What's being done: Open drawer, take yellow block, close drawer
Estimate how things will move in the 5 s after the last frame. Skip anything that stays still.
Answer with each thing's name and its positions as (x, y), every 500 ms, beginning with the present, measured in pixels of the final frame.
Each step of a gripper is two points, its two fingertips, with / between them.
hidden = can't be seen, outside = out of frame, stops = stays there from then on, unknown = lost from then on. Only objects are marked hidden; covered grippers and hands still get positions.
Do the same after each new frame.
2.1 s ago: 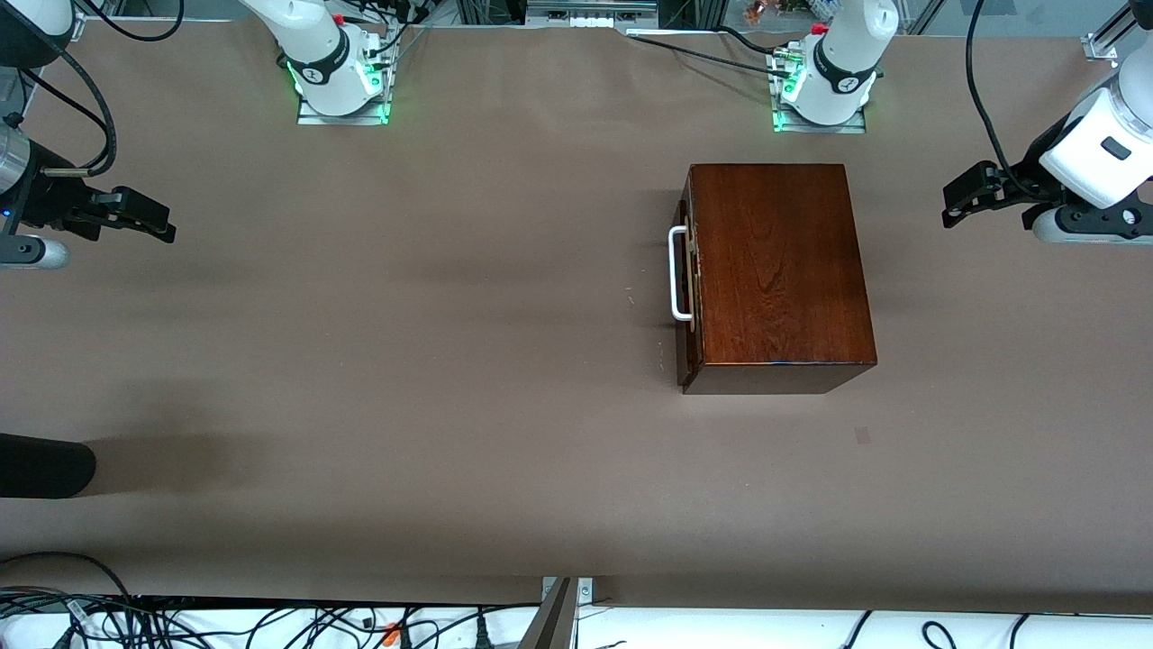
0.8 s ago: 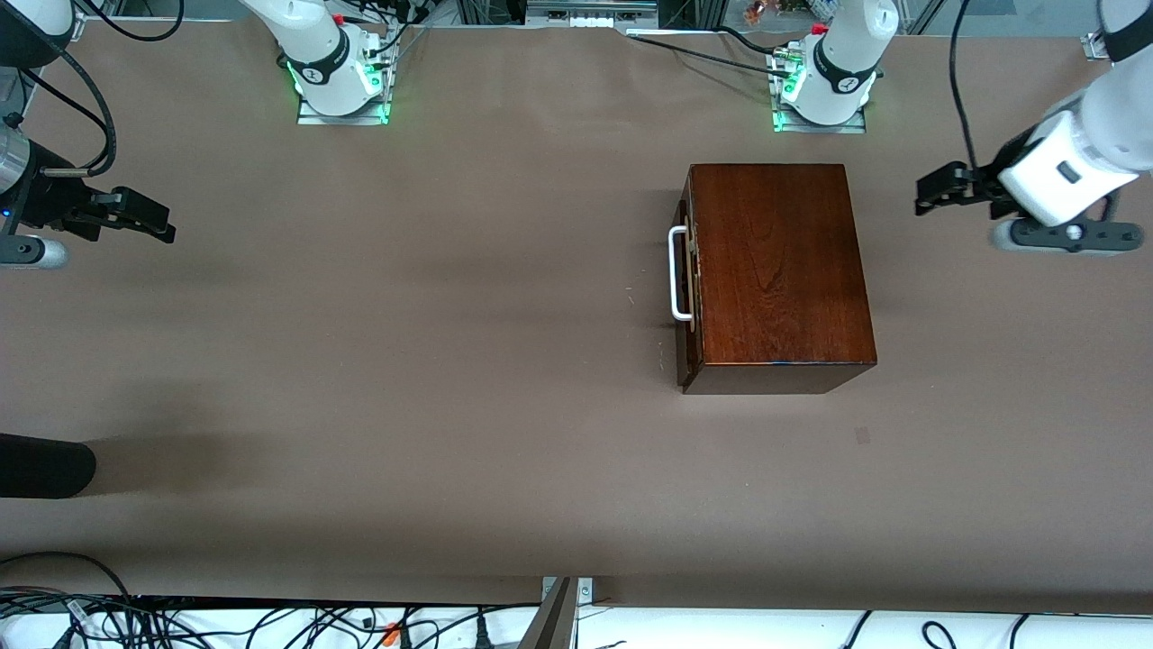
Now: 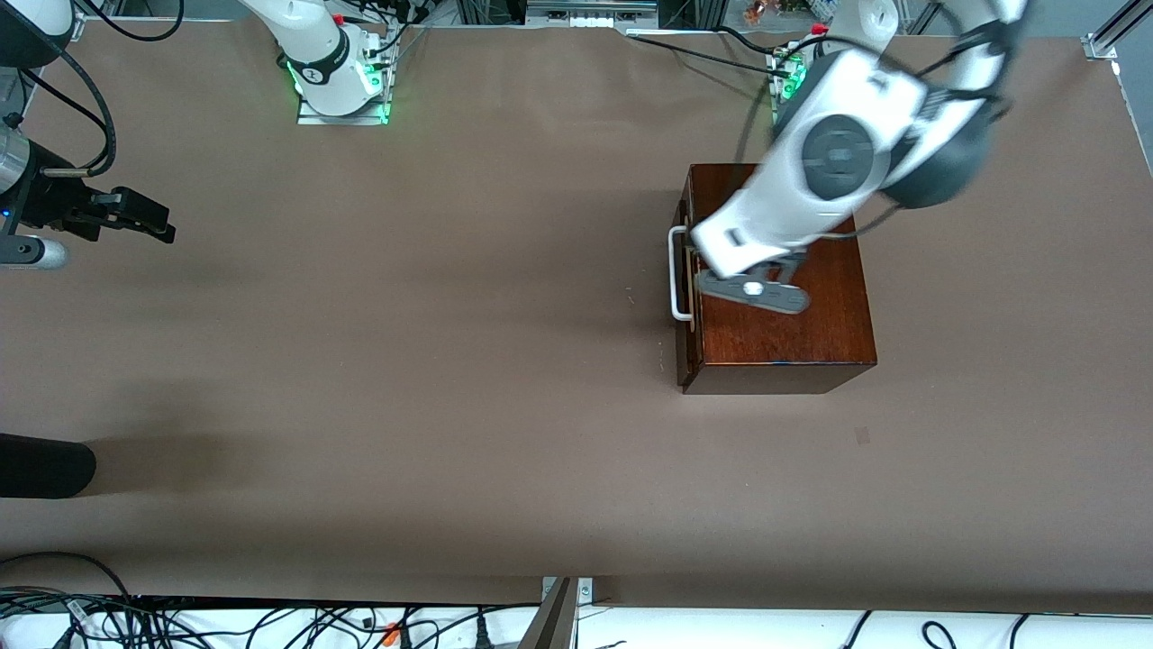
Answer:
wooden drawer with white handle: (766, 278) (766, 278) (766, 278) (766, 278) (766, 278) (759, 278) (748, 278) (734, 278) (724, 278) stops
robot's left gripper: (701, 250)/(760, 265) (625, 264)/(678, 266) (630, 277)/(679, 277) (629, 278)/(678, 276) (626, 283)/(675, 281) (618, 286)/(667, 282) (606, 287)/(656, 283) (580, 285)/(631, 283) (578, 285)/(628, 284) (578, 285)/(628, 284) (565, 281)/(618, 280)

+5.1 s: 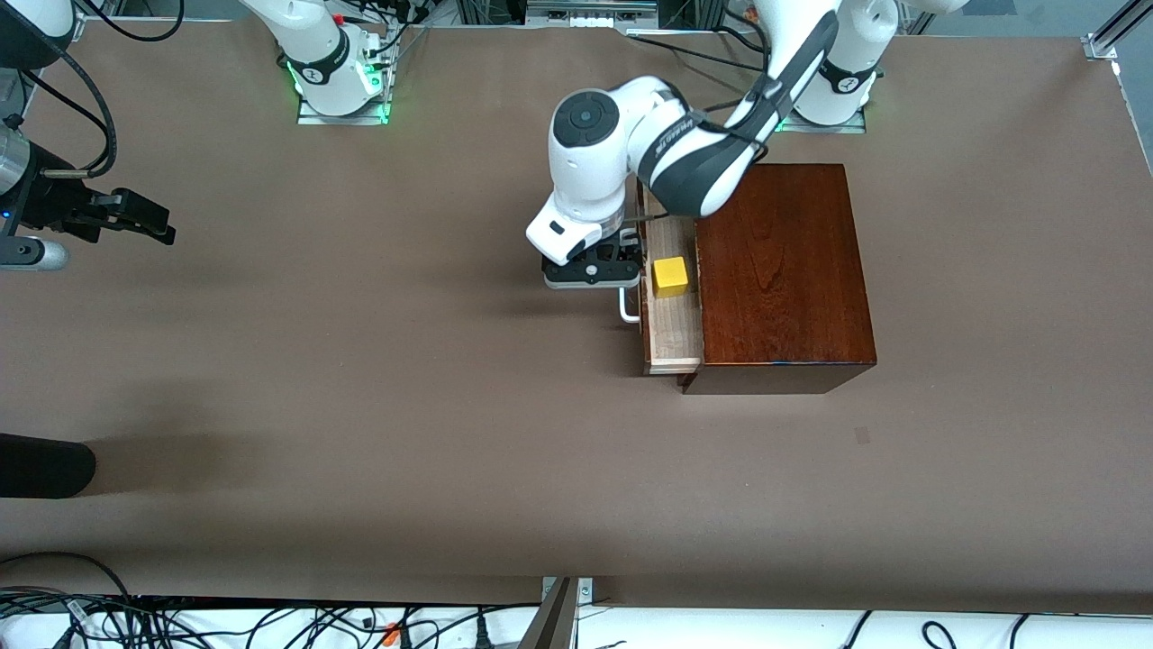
robot's left gripper: (566, 276)/(620, 275) (627, 272)/(688, 270) (796, 260)/(871, 264) (938, 237)/(1014, 241) (992, 235)/(1066, 239) (967, 208)/(1043, 215) (972, 208)/(1048, 215) stops
robot's right gripper: (100, 235)/(169, 237) (100, 236)/(169, 238) (132, 237)/(198, 237) (263, 209)/(324, 226) (429, 172)/(468, 217) (572, 178)/(578, 233) (647, 203)/(644, 255) (664, 233)/(663, 280) (665, 247)/(665, 292) (667, 252)/(669, 294) (665, 260)/(666, 286)

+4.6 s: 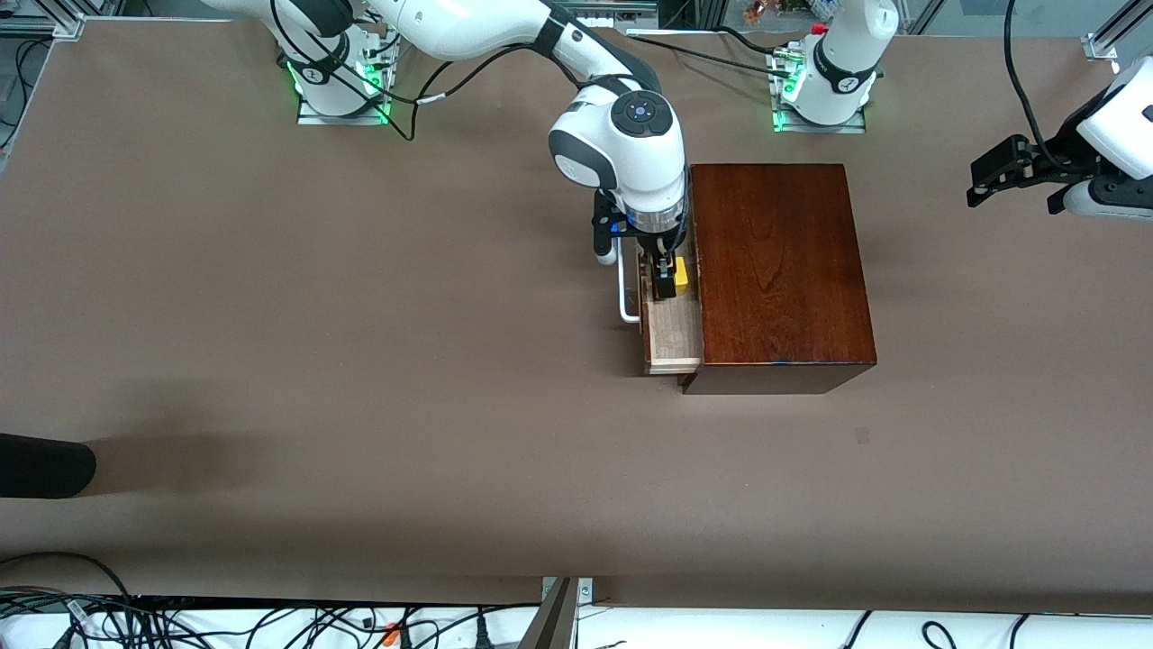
wooden drawer with white handle: (717, 278) (715, 278) (712, 278) (712, 278) (712, 278) (712, 278) (714, 278) (718, 278) (723, 278) (753, 278) (762, 278)
yellow block: (670, 276) (659, 260) (648, 244) (531, 249) (397, 258) (263, 267) (239, 275) (241, 283) (243, 290) stops
robot's left gripper: (973, 199)/(1048, 206) (973, 199)/(1048, 206) (973, 199)/(1048, 206) (957, 194)/(1033, 203) (908, 171)/(983, 187) (732, 179)/(787, 214) (602, 212)/(628, 265) (584, 251)/(583, 300) (618, 264)/(611, 312) (658, 268)/(654, 318) (661, 270)/(658, 320)
robot's right gripper: (667, 254)/(669, 294) (664, 258)/(665, 284) (650, 229)/(650, 260) (530, 246)/(544, 278) (348, 274)/(375, 298) (237, 265)/(266, 278) (231, 268)/(257, 270) (234, 284)/(259, 286) (230, 288)/(255, 288) (220, 290)/(260, 290) (207, 301)/(251, 300)

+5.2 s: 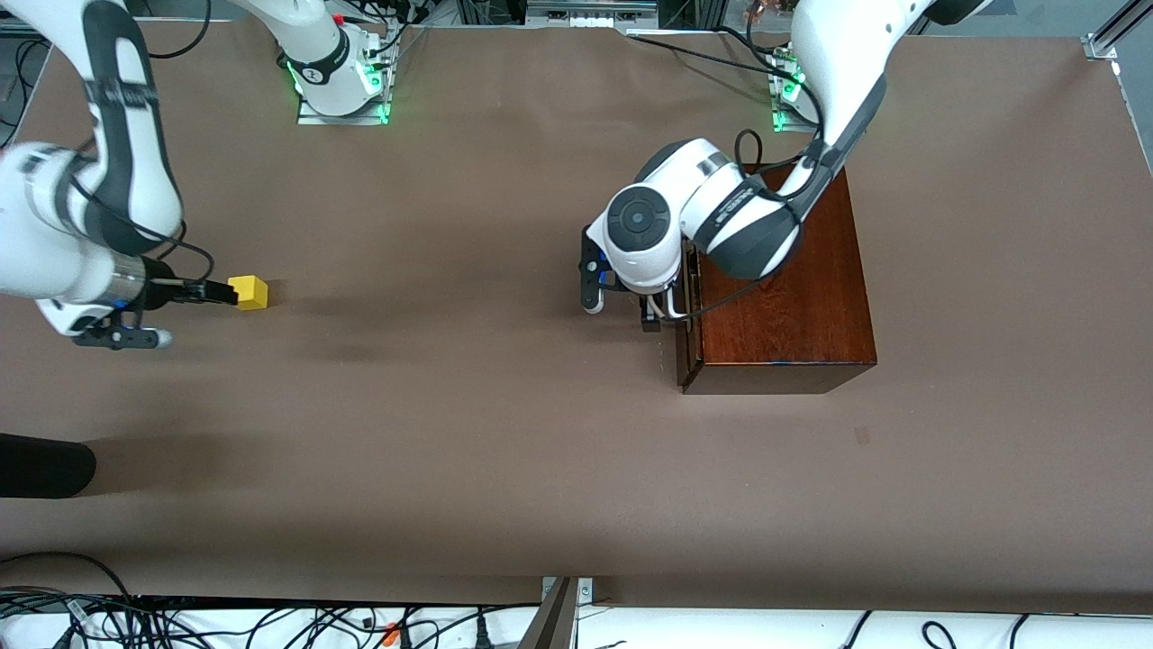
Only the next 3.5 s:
robot's left gripper: (653, 266)/(653, 317) (702, 242)/(732, 292) (843, 265)/(903, 301) (957, 266)/(1031, 274) (962, 230)/(1035, 228) stops
robot's right gripper: (185, 296)/(233, 298) (156, 268)/(211, 276) (134, 243)/(199, 252) (112, 238)/(180, 246) (102, 234)/(170, 241) (101, 235)/(169, 242) (100, 236)/(168, 243) (96, 243)/(165, 250)

